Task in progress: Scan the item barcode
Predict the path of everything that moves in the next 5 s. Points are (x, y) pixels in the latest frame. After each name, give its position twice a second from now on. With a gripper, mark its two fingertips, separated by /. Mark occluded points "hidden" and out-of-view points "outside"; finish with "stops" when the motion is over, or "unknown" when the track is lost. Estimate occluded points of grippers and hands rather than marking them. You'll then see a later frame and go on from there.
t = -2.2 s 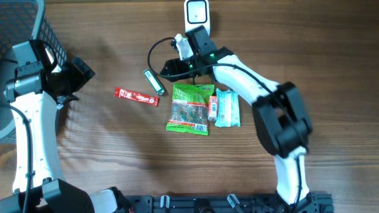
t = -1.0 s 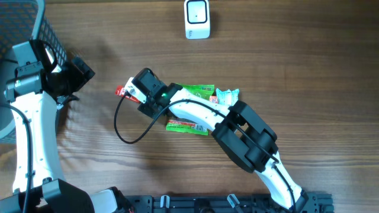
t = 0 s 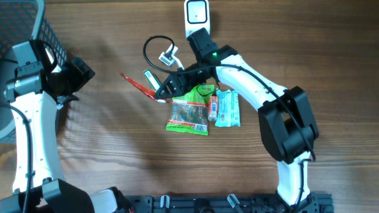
red stick sachet: (142, 89) (133, 120) (136, 106) (139, 92) (140, 91) (138, 91) (138, 110) (138, 115) stops
left gripper: (94, 73)/(78, 57) (94, 73)/(78, 57) (113, 81)/(108, 68) (131, 89)/(139, 79) (131, 86)/(134, 81) (130, 88)/(133, 83) (135, 105)/(139, 102) (133, 107)/(138, 105) (131, 111)/(140, 108) (131, 120)/(145, 114) (129, 112)/(138, 107)
right gripper: (155, 98)/(158, 93) (143, 127)/(145, 122) (142, 110)/(144, 105) (141, 93)/(143, 89) (139, 92)/(141, 88) (140, 91)/(142, 86) (184, 74)/(186, 62) (207, 74)/(209, 57) (217, 78)/(219, 58) (218, 81)/(219, 60) (218, 84)/(220, 63)

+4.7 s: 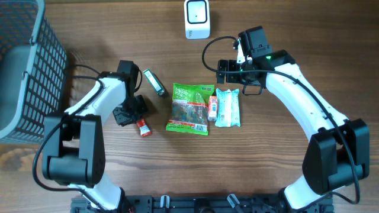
red stick sachet: (138, 117) (139, 119) (139, 118) (143, 117) (147, 115) stops
light teal packet: (227, 108) (227, 108) (227, 108) (227, 108) (227, 108) (227, 108) (228, 108) (233, 108) (238, 108) (238, 105) (239, 91)
left gripper: (130, 121)/(144, 114) (127, 106)/(134, 102) (136, 124)/(143, 119) (140, 119)/(145, 113) (143, 113)/(147, 107) (142, 101)/(138, 89) (140, 89)/(129, 72) stops
right gripper: (217, 82)/(219, 61) (219, 86)/(220, 65) (219, 88)/(220, 67) (219, 88)/(220, 67) (219, 88)/(220, 67) (213, 96)/(213, 75) (209, 104)/(208, 85) (224, 105)/(225, 90) (240, 106)/(241, 95) (239, 103)/(241, 96) (241, 90)/(242, 85)

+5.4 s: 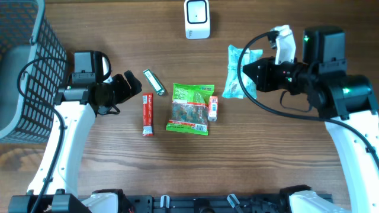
light teal packet: (242, 72) hidden hidden hidden (206, 8) (197, 8) (269, 61) (283, 78) (295, 92) stops
right gripper: (243, 72)/(245, 67) (198, 41)/(201, 35) (170, 16)/(174, 12) (194, 13)/(199, 12) (206, 9)/(212, 11) (190, 8)/(195, 7) (261, 61)/(265, 58) (260, 77)/(263, 64) (261, 93)/(262, 73) (256, 105)/(257, 86) (223, 104)/(224, 84)

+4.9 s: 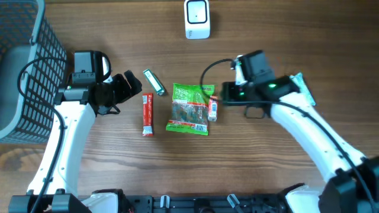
small red and white pack: (213, 108) hidden hidden hidden (237, 108) (239, 103) (244, 85) (253, 48) hidden (200, 13) (201, 12)
right gripper: (223, 103)/(224, 83) (223, 106)/(223, 89) (223, 109)/(223, 94) (225, 110)/(225, 97) (238, 105)/(239, 93) (244, 100)/(245, 91) (246, 86)/(247, 79) (234, 39)/(237, 30) (200, 8)/(209, 10) (195, 11)/(202, 17) (201, 20)/(209, 26)

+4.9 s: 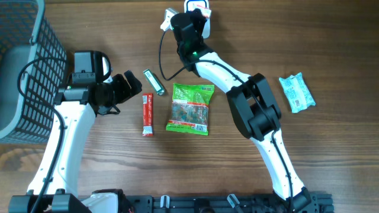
small red and white pack: (201, 12) hidden (274, 93) hidden hidden (283, 91) stops
green snack bag: (190, 109) (190, 109) (190, 109) (190, 109) (191, 109) (198, 110) (214, 110) (217, 111) (219, 111) (221, 111) (228, 98)
right gripper: (196, 10)/(204, 17) (221, 59)/(230, 63) (239, 79)/(239, 67) (230, 90)/(226, 75) (207, 96)/(201, 87) (205, 105)/(197, 95) (222, 100)/(218, 87) (216, 115)/(214, 99) (218, 121)/(216, 106) (223, 121)/(222, 110) (230, 109)/(229, 102)

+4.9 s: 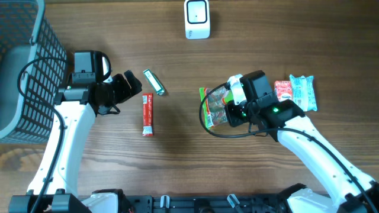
green snack bag: (226, 105) (239, 67) (231, 28) (211, 16) (191, 5) hidden (256, 102) (277, 101) (276, 98) stops
left gripper: (140, 89)/(129, 72) (140, 89)/(129, 72) (140, 89)/(129, 72) (140, 89)/(129, 72) (140, 89)/(129, 72) (140, 89)/(129, 72) (140, 89)/(129, 72) (140, 89)/(129, 72) (140, 89)/(129, 72) (140, 88)/(128, 70) (121, 90)/(108, 73)
right gripper: (229, 115)/(227, 108) (237, 85)/(235, 78) (226, 46)/(226, 40) (208, 29)/(212, 26) (191, 12)/(197, 12) (198, 22)/(205, 20) (252, 100)/(249, 95) (271, 99)/(264, 92) (176, 85)/(170, 70) (165, 90)/(159, 74) (160, 97)/(154, 82)

